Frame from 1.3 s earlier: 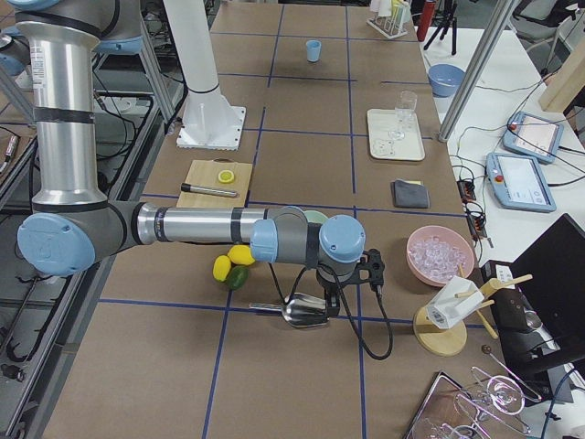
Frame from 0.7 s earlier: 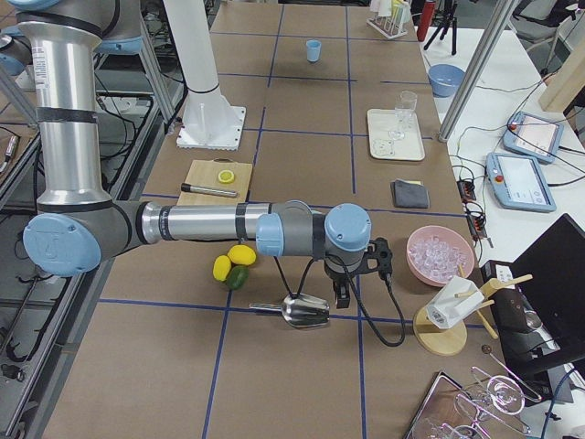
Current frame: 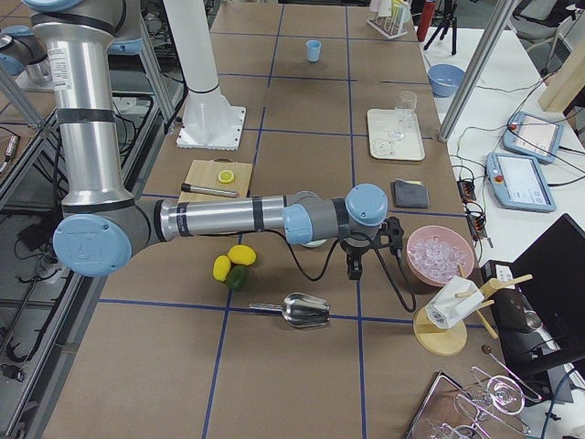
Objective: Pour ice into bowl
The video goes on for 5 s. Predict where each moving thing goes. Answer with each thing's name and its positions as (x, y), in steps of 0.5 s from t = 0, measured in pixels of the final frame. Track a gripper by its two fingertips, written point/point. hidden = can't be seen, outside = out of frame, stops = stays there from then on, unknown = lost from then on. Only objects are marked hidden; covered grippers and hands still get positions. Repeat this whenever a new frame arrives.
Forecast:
light green bowl: (312, 229) (312, 229) (312, 229) (312, 227) (313, 211) (315, 196) (322, 159) (320, 123) (313, 102) (317, 101) (318, 101)
robot's left gripper: outside outside/(335, 2) outside/(327, 5) outside/(324, 6) (326, 2)/(322, 11) (323, 8)/(319, 17) (317, 7)/(312, 16) (310, 21)/(308, 29) (303, 34)/(302, 42) (302, 39)/(301, 47) (304, 43)/(303, 52)
robot's right gripper: (349, 241)/(351, 271) (342, 226)/(341, 253) (322, 225)/(321, 250) (311, 232)/(310, 256) (309, 239)/(309, 250) (308, 225)/(308, 226) (319, 171)/(319, 172) (311, 129)/(310, 130) (310, 111)/(310, 112) (314, 111)/(314, 111) (315, 110)/(314, 110)

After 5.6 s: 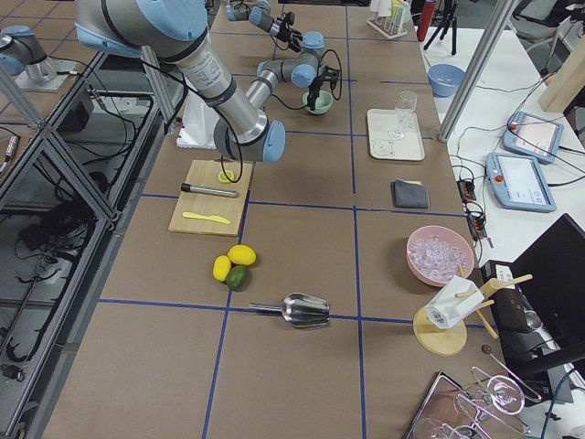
light blue cup: hidden hidden hidden hidden (317, 48) (322, 48) (327, 47) (329, 53) (330, 63) (330, 71) (326, 68)
robot's left gripper: (308, 43)/(307, 52) (309, 48)/(308, 57) (312, 46)/(311, 56) (315, 46)/(314, 56) (315, 49)/(315, 58) (321, 50)/(321, 57) (332, 47)/(331, 54) (337, 63)/(334, 71) (339, 67)/(335, 79) (335, 70)/(331, 83) (333, 64)/(329, 78)
robot's right gripper: (316, 98)/(313, 109) (319, 95)/(314, 109) (321, 105)/(318, 119) (322, 110)/(318, 124) (322, 112)/(318, 126) (322, 113)/(318, 127) (319, 119)/(315, 134) (316, 123)/(313, 139) stops

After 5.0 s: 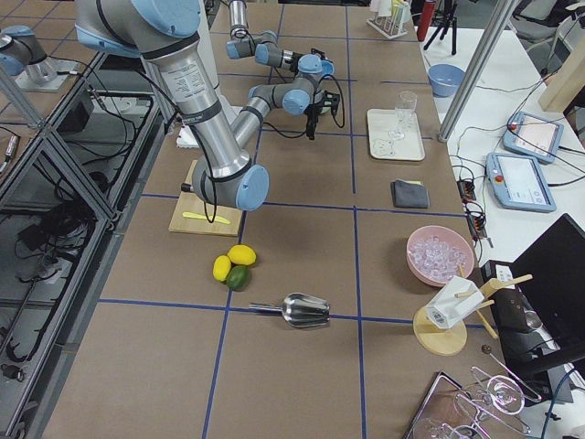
light blue cup: (326, 68) (326, 66) (326, 64) (327, 63) (327, 63) (326, 62) (323, 62) (320, 61) (319, 53) (319, 45) (320, 40)
robot's left gripper: (333, 63)/(329, 78) (333, 60)/(329, 73) (333, 60)/(330, 70) (334, 59)/(331, 66) (334, 58)/(331, 66) (334, 58)/(331, 66) (334, 54)/(330, 63) (329, 55)/(322, 66) (324, 52)/(317, 65) (327, 42)/(322, 54) (326, 39)/(322, 48)
robot's right gripper: (315, 123)/(312, 139) (315, 123)/(312, 139) (315, 123)/(312, 139) (315, 122)/(311, 139) (314, 122)/(311, 138) (315, 122)/(311, 138) (315, 122)/(311, 138) (315, 121)/(311, 137) (315, 120)/(312, 136) (315, 116)/(312, 132) (315, 106)/(311, 122)

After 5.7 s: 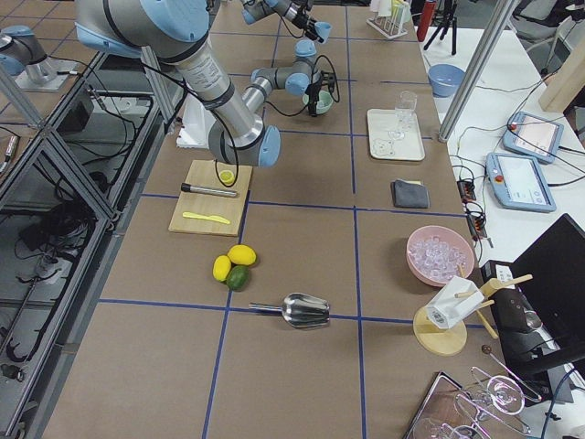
light green bowl: (318, 102) (317, 100) (317, 98) (323, 94) (330, 90) (332, 96) (332, 108) (332, 119) (325, 146) (317, 178) (309, 209)
light blue cup: (322, 32) (322, 35) (322, 38) (320, 41) (318, 45) (317, 47) stops
robot's left gripper: (325, 35)/(323, 42) (325, 37)/(324, 44) (325, 41)/(324, 47) (323, 47)/(322, 54) (321, 49)/(320, 57) (319, 48)/(317, 57) (314, 44)/(311, 53) (307, 42)/(302, 50) (306, 33)/(300, 41) (321, 18)/(313, 28) (339, 5)/(332, 18)
robot's right gripper: (317, 102)/(314, 116) (314, 107)/(313, 115) (314, 108)/(314, 109) (322, 98)/(322, 99) (328, 99)/(328, 100) (332, 107)/(332, 108) (333, 113)/(333, 113) (331, 131)/(331, 132) (318, 157)/(318, 158) (311, 192)/(311, 193) (310, 223)/(310, 224)

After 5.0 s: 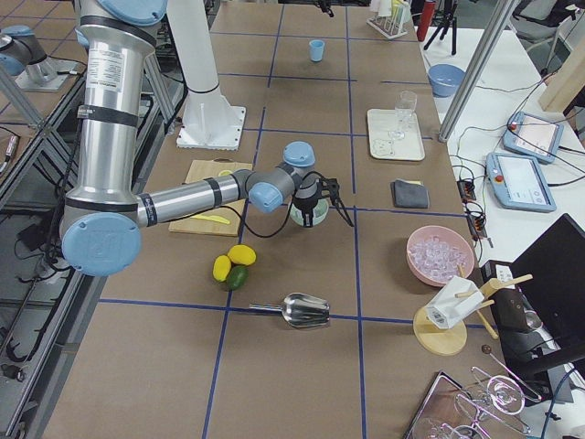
light green bowl: (309, 210) (309, 227) (310, 239) (309, 239) (309, 239) (309, 239) (309, 239) hidden hidden hidden hidden
robot's left gripper: (340, 4)/(332, 17) outside/(341, 8) outside outside outside outside outside stops
robot's right gripper: (310, 224)/(310, 225) (308, 243)/(308, 245) (312, 248)/(312, 259) (321, 256)/(324, 280) (326, 258)/(332, 287) (324, 258)/(329, 289) (318, 265)/(322, 297) (317, 267)/(320, 298) (317, 271)/(318, 303) stops

